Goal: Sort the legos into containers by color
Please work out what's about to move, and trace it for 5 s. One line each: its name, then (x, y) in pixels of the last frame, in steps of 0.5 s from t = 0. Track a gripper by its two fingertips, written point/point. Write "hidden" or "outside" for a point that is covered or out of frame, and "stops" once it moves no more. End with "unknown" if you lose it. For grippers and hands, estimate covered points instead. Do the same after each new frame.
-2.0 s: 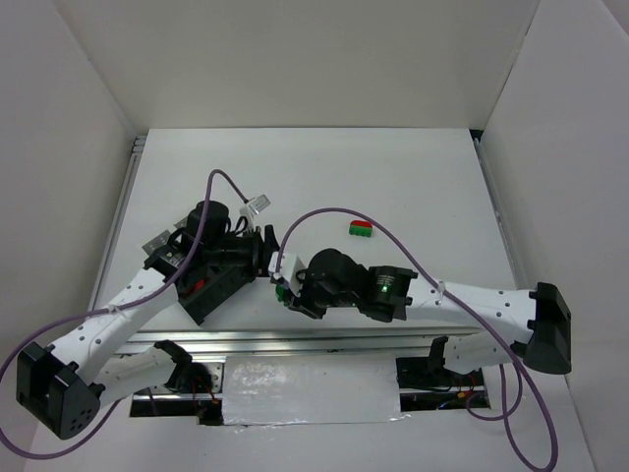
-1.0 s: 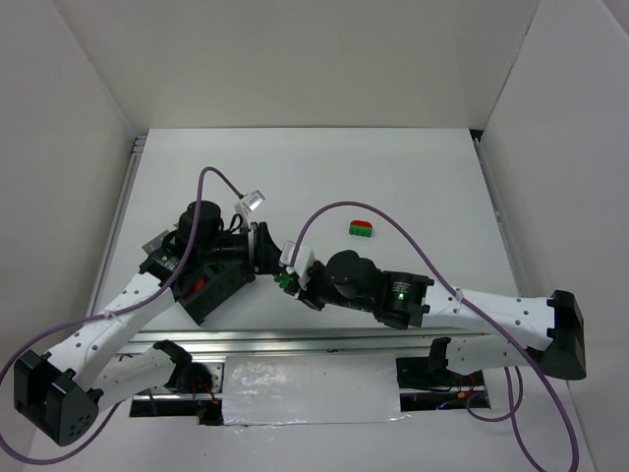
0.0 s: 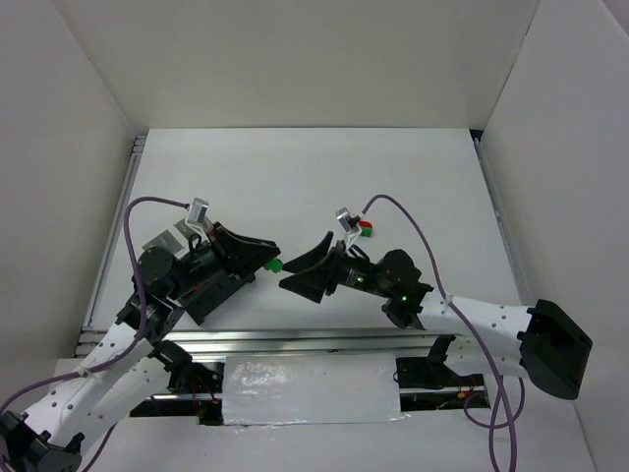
green rounded lego: (273, 265) (272, 260) (273, 261) (288, 251) (305, 240) (242, 235) (214, 236) hidden (221, 263) hidden hidden
small purple lego: hidden hidden (279, 248) (301, 251) (325, 275) stops
robot's left gripper: (274, 244)/(278, 248) (273, 239)/(276, 243) (271, 237)/(279, 245) (271, 233)/(271, 233) (222, 232)/(233, 228) (134, 251)/(171, 229) (118, 262)/(153, 237) (124, 257)/(159, 234) (145, 249)/(182, 233) (263, 233)/(298, 238) (286, 249)/(318, 257)
robot's right gripper: (280, 279)/(283, 265) (272, 266)/(272, 257) (272, 262)/(273, 256) (294, 239)/(298, 235) (308, 242)/(314, 240) (243, 239)/(253, 234) (212, 238)/(223, 232) (211, 257)/(234, 243) (271, 243)/(303, 232) (356, 223)/(389, 229) (383, 226)/(417, 238)

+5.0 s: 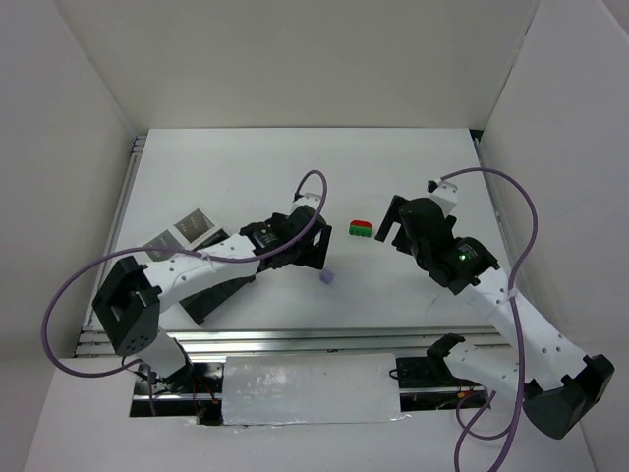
robot's left gripper: (286, 249)/(318, 257) (309, 270)/(338, 281) (328, 258)/(357, 268) (324, 264)/(347, 272) (314, 265)/(326, 269) (141, 210)/(155, 201) (148, 246)/(162, 239) stops
robot's right gripper: (383, 226)/(417, 238) (382, 235)/(415, 248) (380, 232)/(413, 242) (385, 235)/(417, 242) (382, 237)/(414, 243) (355, 241)/(386, 241) stops

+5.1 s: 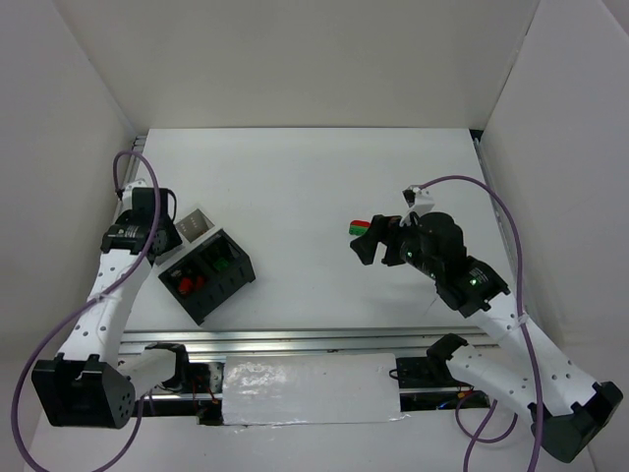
green rectangular lego: (361, 231) (361, 231) (361, 231) (361, 232) (361, 236) hidden hidden hidden hidden (313, 229) (304, 252)
red rounded lego: (361, 224) (361, 224) (361, 224) (361, 224) hidden (350, 221) (354, 230) hidden (320, 225) (317, 228) (311, 252)
robot's left gripper: (147, 249)/(168, 240) (141, 251)/(175, 235) (148, 247)/(182, 232) (151, 246)/(185, 232) (156, 245)/(190, 232) (282, 241)/(308, 247) (323, 230)/(346, 244) (322, 224)/(344, 239) (322, 230)/(332, 238) (317, 233)/(327, 239) (308, 260)/(314, 272)
robot's right gripper: (352, 242)/(381, 239) (351, 233)/(383, 235) (347, 212)/(377, 216) (345, 224)/(373, 226) (349, 237)/(371, 240) (333, 213)/(353, 225) (336, 211)/(351, 228) (322, 217)/(337, 231) (314, 222)/(330, 234) (319, 216)/(339, 225) (324, 259)/(329, 238)

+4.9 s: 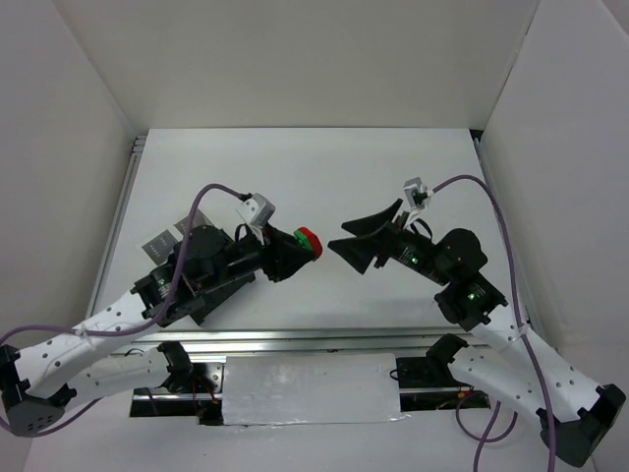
green rectangular lego: (304, 242) (304, 280) (302, 279) hidden hidden hidden (222, 263) hidden hidden hidden hidden
red rounded lego: (311, 242) (312, 281) (319, 277) (334, 251) (340, 244) (338, 246) (326, 244) (244, 258) (193, 265) (189, 277) (196, 283)
robot's left gripper: (306, 244)/(315, 253) (309, 280)/(311, 294) (310, 284)/(312, 298) (254, 233)/(268, 237) (203, 230)/(217, 225) (202, 240)/(217, 233) (194, 245)/(223, 232) (118, 207)/(154, 179) (56, 245)/(90, 208) (66, 237)/(102, 203) (80, 224)/(122, 199)
robot's right gripper: (328, 240)/(342, 223) (322, 289)/(318, 263) (308, 286)/(306, 273) (331, 245)/(336, 236) (334, 241)/(340, 235) (332, 241)/(338, 236) (327, 237)/(333, 232) (248, 257)/(257, 251) (173, 256)/(184, 247) (170, 268)/(187, 254) (190, 272)/(218, 250)

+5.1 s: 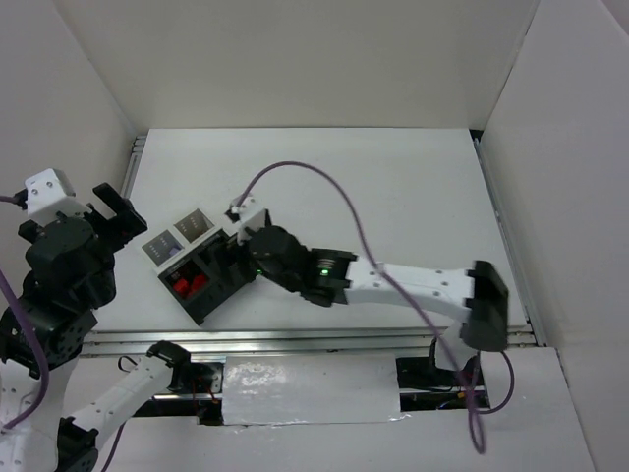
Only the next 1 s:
robot's left gripper: (82, 221)/(127, 199) (64, 268)/(112, 254) (60, 286)/(106, 271)
robot's right gripper: (211, 263)/(243, 239) (423, 205)/(456, 199) (513, 223)/(535, 222)

